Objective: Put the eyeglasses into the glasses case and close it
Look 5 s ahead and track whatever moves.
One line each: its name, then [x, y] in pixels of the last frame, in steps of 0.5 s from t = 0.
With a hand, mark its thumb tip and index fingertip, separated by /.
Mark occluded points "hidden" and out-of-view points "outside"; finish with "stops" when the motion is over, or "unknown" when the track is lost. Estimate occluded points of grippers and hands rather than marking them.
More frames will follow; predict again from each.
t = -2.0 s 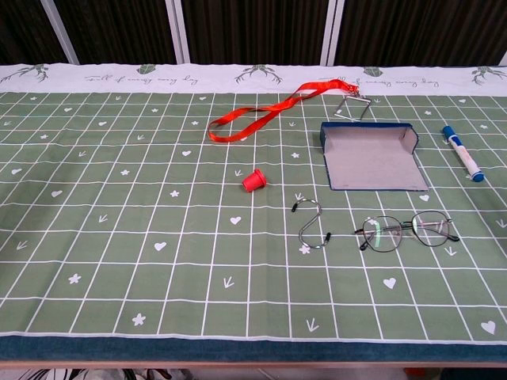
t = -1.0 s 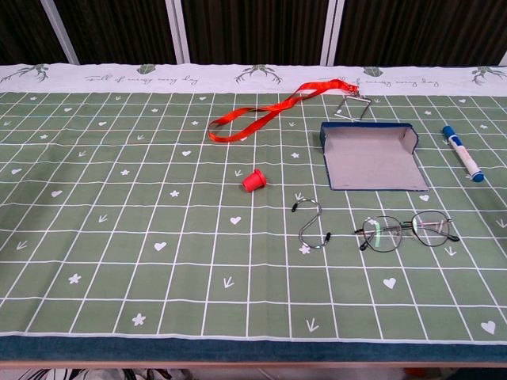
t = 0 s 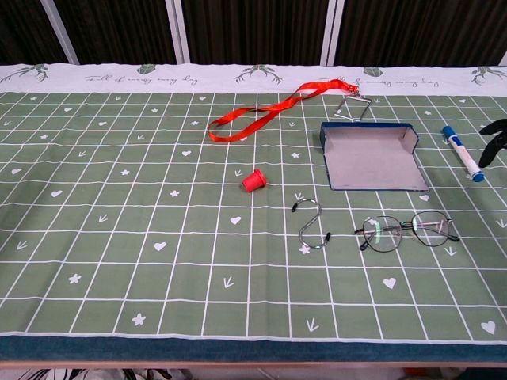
wire-frame eyeglasses: [407, 231] [407, 231] [407, 231] [407, 231] [407, 231] [405, 229] [400, 222] [395, 168] [384, 137] [383, 140] [379, 145]
five-fingered robot hand: [505, 210]/[481, 166] [459, 229]/[434, 191] [426, 225]/[415, 201] [411, 226]/[408, 209] [403, 225]/[404, 215] [402, 223]/[404, 217] [398, 217]/[401, 213] [393, 164]/[396, 161] [380, 132]/[383, 130] [379, 135]/[382, 133] [376, 142]/[379, 139]

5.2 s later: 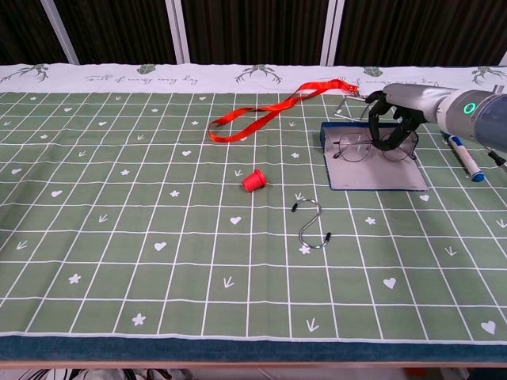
wire-frame eyeglasses: [375, 146] [366, 144] [363, 145] [367, 146] [367, 146] [367, 146] [367, 146] [367, 146] [367, 146] [369, 145] [368, 142]
five-fingered robot hand: [373, 143]/[376, 141] [362, 140]/[366, 138] [360, 139]/[363, 136] [364, 139]/[361, 126] [370, 146]/[355, 109] [397, 162]/[373, 125] [397, 163]/[372, 144] [392, 161]/[368, 146] [390, 159]/[367, 144] [390, 157]/[368, 143] [388, 154]/[368, 140]

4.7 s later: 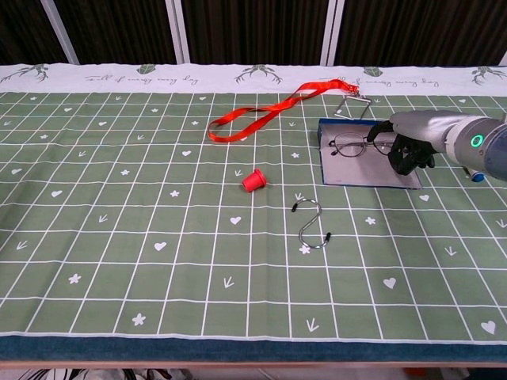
five-fingered robot hand: [390, 156]/[368, 142] [388, 153]/[367, 139] [387, 148]/[367, 138] [385, 144]/[366, 134] [384, 172]/[362, 129] [385, 188]/[364, 136] [379, 184]/[362, 143] [378, 185]/[362, 147] stops

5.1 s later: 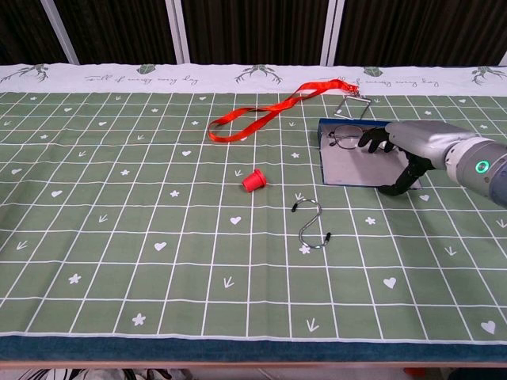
wire-frame eyeglasses: [368, 137] [367, 135] [367, 132] [367, 132] [367, 132] [367, 132] [367, 132] [365, 133] [359, 135] [354, 143] [352, 140]
blue floral glasses case: [368, 153] [367, 145] [366, 139] [366, 139] [366, 139] [366, 139] [366, 139] [364, 139] [360, 136] [355, 144] [353, 141]
five-fingered robot hand: [378, 188]/[360, 146] [375, 176]/[358, 148] [382, 161]/[357, 127] [376, 150]/[356, 123] [375, 153]/[360, 139] [373, 158]/[365, 147] [375, 159]/[368, 149] [373, 158]/[365, 148] [372, 145]/[360, 135] [361, 145]/[357, 135] [357, 135]/[355, 127]

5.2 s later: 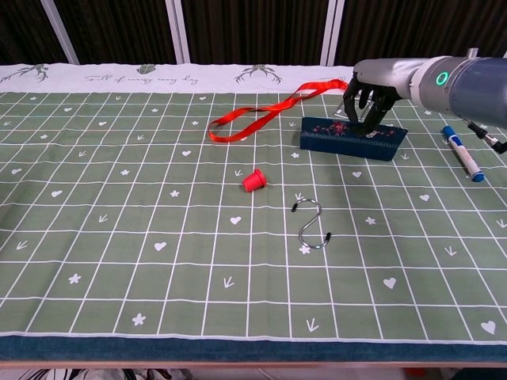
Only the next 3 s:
wire-frame eyeglasses: [351, 139] [356, 130] [358, 124] [360, 121] hidden hidden hidden
blue floral glasses case: [352, 139] [357, 129] [358, 123] [361, 120] stops
five-fingered robot hand: [356, 131]/[354, 123] [360, 120]/[360, 114] [359, 113]/[361, 107] [362, 110]/[364, 104] [368, 107]/[359, 81] [376, 101]/[364, 56] [384, 111]/[372, 48]

